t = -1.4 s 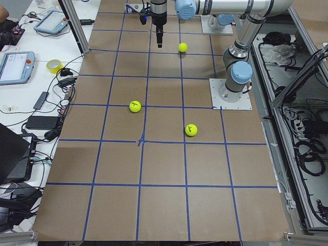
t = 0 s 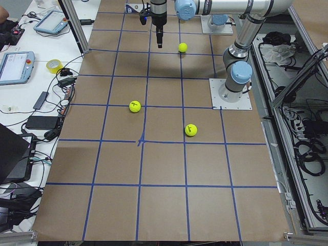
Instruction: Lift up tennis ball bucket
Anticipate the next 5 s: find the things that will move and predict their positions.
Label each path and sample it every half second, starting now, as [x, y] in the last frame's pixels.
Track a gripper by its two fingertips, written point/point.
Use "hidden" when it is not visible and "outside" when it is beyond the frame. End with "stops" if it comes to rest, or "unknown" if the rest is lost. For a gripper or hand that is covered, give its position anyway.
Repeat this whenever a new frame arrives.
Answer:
clear tennis ball can with white and navy label: [136, 8] [136, 8] [136, 8] [136, 8] [136, 8] [135, 5] [133, 14] [132, 26] [135, 36] [138, 45] [141, 51]
left gripper: outside outside [126, 9]/[126, 3] [126, 10]/[127, 4] [127, 12]/[127, 6] [126, 8]/[127, 3] [124, 16]/[130, 14] [124, 29]/[134, 31] [126, 35]/[139, 37] [129, 40]/[144, 42] [131, 44]/[147, 45]
right gripper: [160, 48]/[160, 44] [160, 48]/[160, 44] [160, 48]/[160, 44] [160, 48]/[160, 44] [160, 48]/[160, 44] [160, 48]/[160, 44] [160, 48]/[160, 45] [159, 48]/[159, 45] [158, 49]/[158, 46] [157, 50]/[157, 47] [154, 52]/[154, 48]

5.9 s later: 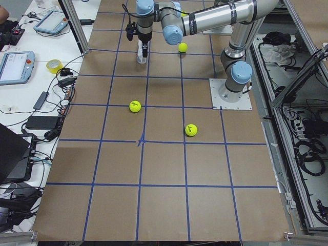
clear tennis ball can with white and navy label: [142, 51] [142, 51] [142, 51] [142, 50] [142, 50] [139, 49] [129, 48] [123, 48] [126, 51] [128, 53] [129, 54]
right gripper: [145, 57]/[145, 53] [142, 61]/[142, 56] [139, 65]/[140, 60] [139, 64]/[140, 60] [140, 62]/[140, 59] [138, 59]/[138, 56] [129, 52]/[128, 49] [123, 47]/[123, 45] [125, 46]/[124, 44] [126, 45]/[126, 43] [128, 39]/[128, 36]

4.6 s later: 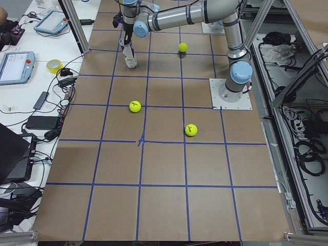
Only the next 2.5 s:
right gripper: [126, 45]/[126, 43] [129, 38]/[129, 36] [131, 32]/[131, 29] [138, 37]/[138, 33] [145, 45]/[145, 41] [148, 46]/[148, 43]

